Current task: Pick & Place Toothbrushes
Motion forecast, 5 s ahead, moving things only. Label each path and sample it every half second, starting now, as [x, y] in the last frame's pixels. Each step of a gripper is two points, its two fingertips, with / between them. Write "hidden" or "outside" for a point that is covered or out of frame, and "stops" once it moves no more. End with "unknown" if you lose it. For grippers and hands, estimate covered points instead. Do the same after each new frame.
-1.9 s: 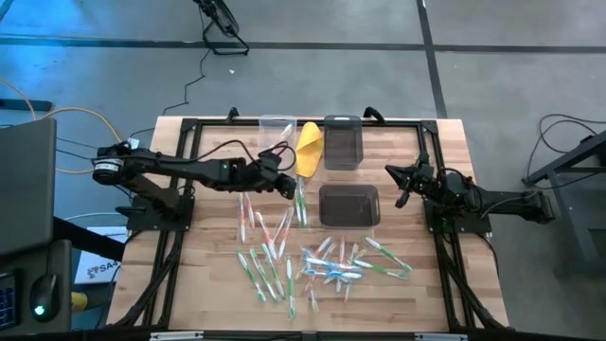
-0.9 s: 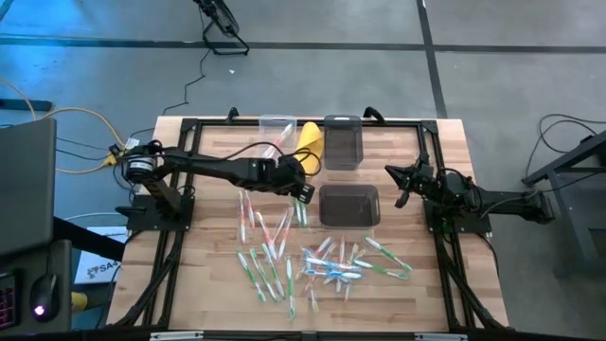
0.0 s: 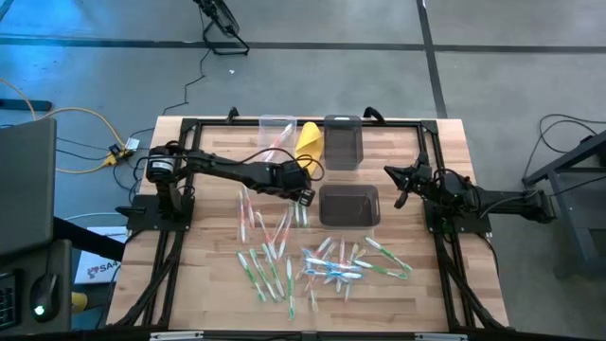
green toothbrush: [297, 201] [297, 201] [297, 201] [297, 200] [292, 196] [292, 190] [308, 173] [319, 161] [325, 160] stops
orange toothbrush: [286, 233] [286, 233] [286, 233] [286, 233] [277, 231] [272, 228] stops
robot's left gripper: [295, 189]/[299, 191] [294, 189]/[301, 192] [289, 186]/[298, 191] [291, 190]/[299, 194] [294, 191]/[295, 192] [297, 183]/[297, 183] [310, 164]/[310, 164] [316, 148]/[316, 148] [331, 154]/[331, 154] stops
robot's right gripper: [384, 168]/[384, 168] [384, 168]/[384, 168] [384, 168]/[384, 168] [384, 168]/[384, 168] [384, 168]/[384, 168] [384, 168]/[384, 168] [384, 168]/[384, 168] [385, 171]/[385, 171] [373, 170]/[373, 170] [350, 171]/[353, 162] [323, 171]/[327, 158]

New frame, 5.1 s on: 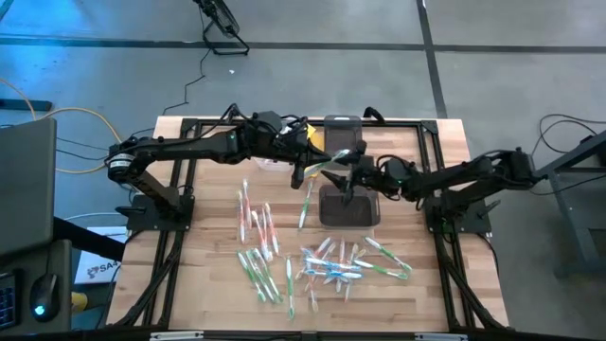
green toothbrush: [326, 163] [326, 163] [324, 165] [323, 166] [326, 166] [345, 173] [351, 192] [351, 205] [348, 210] stops
robot's left gripper: [331, 158]/[331, 158] [330, 159]/[330, 159] [330, 159]/[330, 159] [330, 155]/[330, 159] [318, 152]/[318, 159] [303, 156]/[303, 163] [301, 157]/[301, 164] [301, 158]/[301, 165] [301, 158]/[301, 165] [301, 158]/[301, 165] [299, 165]/[299, 167]
robot's right gripper: [320, 170]/[324, 157] [319, 167]/[322, 158] [320, 164]/[320, 163] [319, 166]/[320, 164] [320, 165]/[320, 164] [333, 177]/[334, 176] [347, 197]/[347, 196] [356, 207]/[356, 206] [351, 205]/[354, 196] [349, 195]/[350, 194] [349, 188]/[349, 188]

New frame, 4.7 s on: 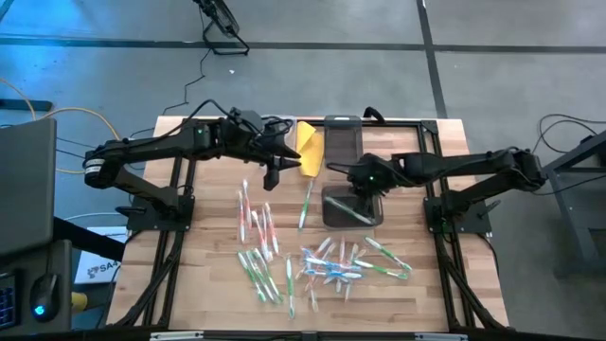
robot's left gripper: [300, 156]/[301, 162] [301, 171]/[301, 171] [301, 180]/[302, 180] [297, 189]/[297, 189] [298, 193]/[298, 194] [299, 198]/[306, 201] [306, 200]/[312, 204] [300, 206]/[304, 208] [308, 206]/[309, 207] [303, 206]/[308, 210] [300, 209]/[306, 215]
robot's right gripper: [348, 190]/[348, 190] [356, 184]/[356, 184] [371, 182]/[371, 182] [372, 182]/[372, 182] [371, 184]/[371, 184] [371, 189]/[371, 189] stops

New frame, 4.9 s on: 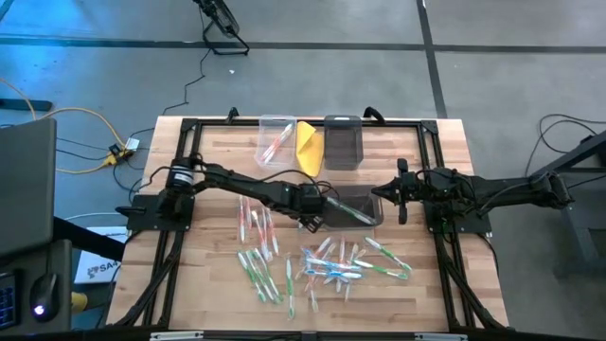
green toothbrush: [305, 204] [303, 200] [302, 197] [300, 193] [296, 188] [292, 182] [308, 181] [324, 180] [341, 179] stops
robot's left gripper: [299, 208]/[306, 214] [298, 209]/[304, 214] [286, 206]/[286, 206] [288, 202]/[288, 202] [282, 178]/[282, 178] [287, 186]/[287, 186] [325, 183]/[325, 183] stops
robot's right gripper: [371, 190]/[371, 190] [371, 191]/[371, 191] [371, 191]/[371, 191] [371, 192]/[371, 192] [371, 192]/[371, 192] [371, 193]/[371, 193] [367, 182]/[367, 182] [356, 185]/[357, 178] [347, 183]/[349, 169] [347, 175]/[348, 168] [347, 177]/[347, 177]

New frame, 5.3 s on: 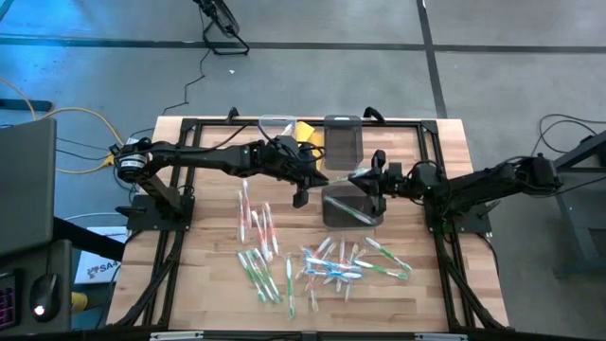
green toothbrush: [342, 180] [347, 187] [351, 193] [352, 198] [352, 203] [353, 207] stops
robot's left gripper: [328, 181]/[328, 185] [328, 178]/[327, 185] [323, 180]/[323, 187] [323, 180]/[323, 187] [322, 181]/[322, 188] [321, 182]/[321, 189] [321, 182]/[321, 189] [320, 182]/[320, 189] [302, 193]/[302, 194] [272, 198]/[272, 199] [259, 221]/[259, 221]
robot's right gripper: [347, 177]/[347, 177] [351, 175]/[351, 174] [358, 186]/[358, 186] [355, 194]/[356, 194] [353, 200]/[356, 194] [361, 202]/[363, 196] [371, 194]/[372, 189] [371, 187]/[372, 182] [369, 193]/[370, 188] stops

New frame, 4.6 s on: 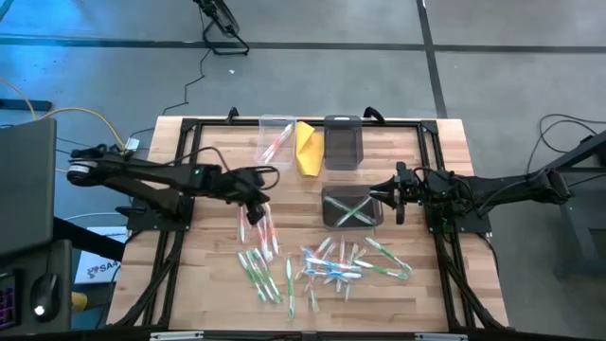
blue toothbrush: [332, 264] [332, 264] [332, 264] [332, 264] [332, 264] [332, 264] [332, 264] [332, 264] [332, 264] [330, 259] [325, 249]
robot's left gripper: [268, 201]/[268, 201] [259, 221]/[260, 221] [272, 221]/[272, 222] [274, 209]/[274, 210] stops
robot's right gripper: [369, 193]/[370, 188] [369, 192]/[370, 187] [369, 194]/[369, 189] [366, 208]/[366, 208] [355, 224]/[355, 224] [348, 260]/[348, 259] [351, 274]/[350, 265] [348, 276]/[346, 266] [347, 274]/[346, 267] [346, 270]/[346, 269] [342, 256]/[342, 256]

